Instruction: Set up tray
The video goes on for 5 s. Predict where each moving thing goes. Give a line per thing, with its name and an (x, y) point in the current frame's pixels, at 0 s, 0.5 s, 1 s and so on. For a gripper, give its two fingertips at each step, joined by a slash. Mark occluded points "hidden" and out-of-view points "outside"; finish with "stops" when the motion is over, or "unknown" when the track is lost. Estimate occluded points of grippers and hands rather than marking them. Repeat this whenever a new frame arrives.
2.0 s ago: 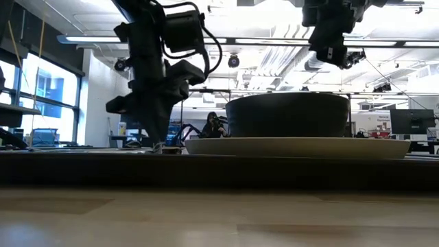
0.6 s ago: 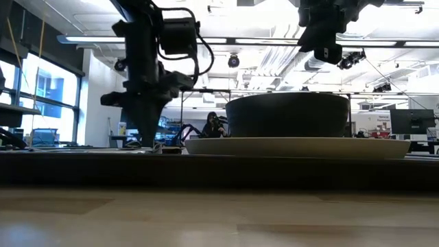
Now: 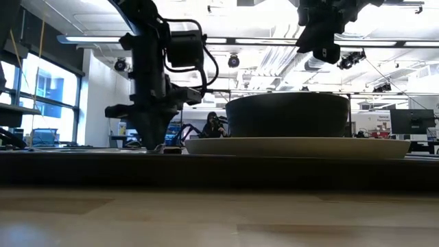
fork with green and white handle: (115, 149) (113, 150) (111, 150) (110, 151) (110, 151) (110, 151) (110, 151) (110, 151) (105, 150) (100, 147) (101, 141)
robot's left gripper: (150, 152)/(158, 151) (165, 139)/(172, 137) (152, 132)/(160, 129) (159, 127)/(166, 122) (146, 146)/(172, 129) (142, 156)/(163, 145) (146, 155)/(158, 149) (146, 163)/(162, 155) (148, 163)/(157, 159) (148, 162)/(151, 161) (125, 139)/(127, 139)

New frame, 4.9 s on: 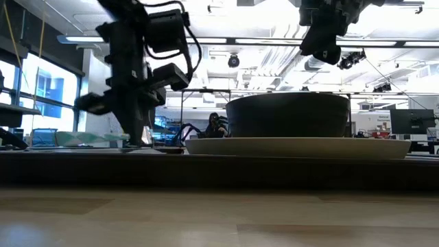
fork with green and white handle: (103, 139) (95, 150) (95, 150) (94, 150) (94, 150) (93, 150) (90, 147) (86, 134) (113, 128) (113, 141) (106, 147)
robot's left gripper: (134, 143)/(135, 143) (119, 145)/(121, 145) (118, 144)/(127, 142) (114, 154)/(125, 152) (118, 156)/(129, 155) (119, 163)/(123, 163) (113, 154)/(117, 154) (123, 143)/(127, 143) (137, 134)/(141, 133) (138, 137)/(143, 136) (129, 159)/(135, 159)
robot's right gripper: (302, 50)/(302, 55) (300, 49)/(300, 54) (300, 49)/(300, 54) (300, 49)/(300, 54) (300, 49)/(300, 54) (301, 49)/(301, 55) (301, 50)/(301, 55) (301, 50)/(301, 55) (301, 49)/(301, 54) (307, 51)/(307, 56) (312, 52)/(312, 57)

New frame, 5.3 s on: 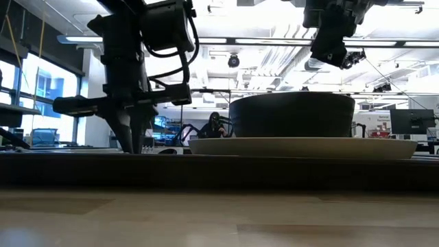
robot's left gripper: (130, 159)/(135, 159) (133, 159)/(138, 158) (124, 160)/(143, 158) (121, 159)/(145, 155) (122, 156)/(142, 152) (110, 157)/(130, 155) (112, 152)/(132, 149) (122, 158)/(142, 156) (122, 160)/(140, 159) (120, 160)/(138, 159) (137, 147)/(156, 144)

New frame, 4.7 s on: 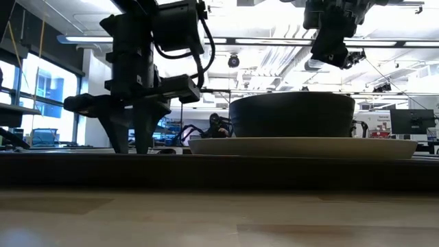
robot's left gripper: (120, 160)/(138, 158) (125, 145)/(143, 143) (119, 155)/(138, 154) (117, 155)/(135, 154) (114, 155)/(131, 155) (95, 153)/(111, 154) (113, 154)/(131, 152) (120, 154)/(138, 151) (82, 151)/(98, 152) (97, 155)/(111, 156) (104, 162)/(116, 164)

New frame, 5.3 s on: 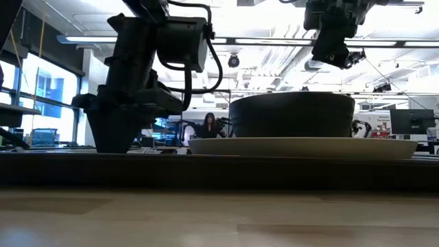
robot's left gripper: (104, 161)/(116, 164) (113, 142)/(125, 143) (156, 95)/(168, 93) (229, 40)/(237, 32) (207, 25)/(211, 15) (191, 5)/outside outside outside outside outside outside
robot's right gripper: (313, 55)/(313, 60) (327, 64)/(328, 69) (380, 90)/(385, 94) (397, 124)/(414, 132) (427, 146)/outside (431, 173)/outside outside outside (414, 142)/(417, 143) (334, 41)/(335, 43) outside

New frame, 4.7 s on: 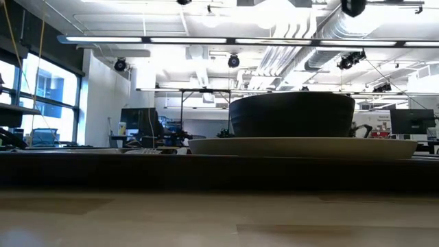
robot's left gripper: outside outside outside outside outside outside outside outside outside outside (147, 60)/(150, 58)

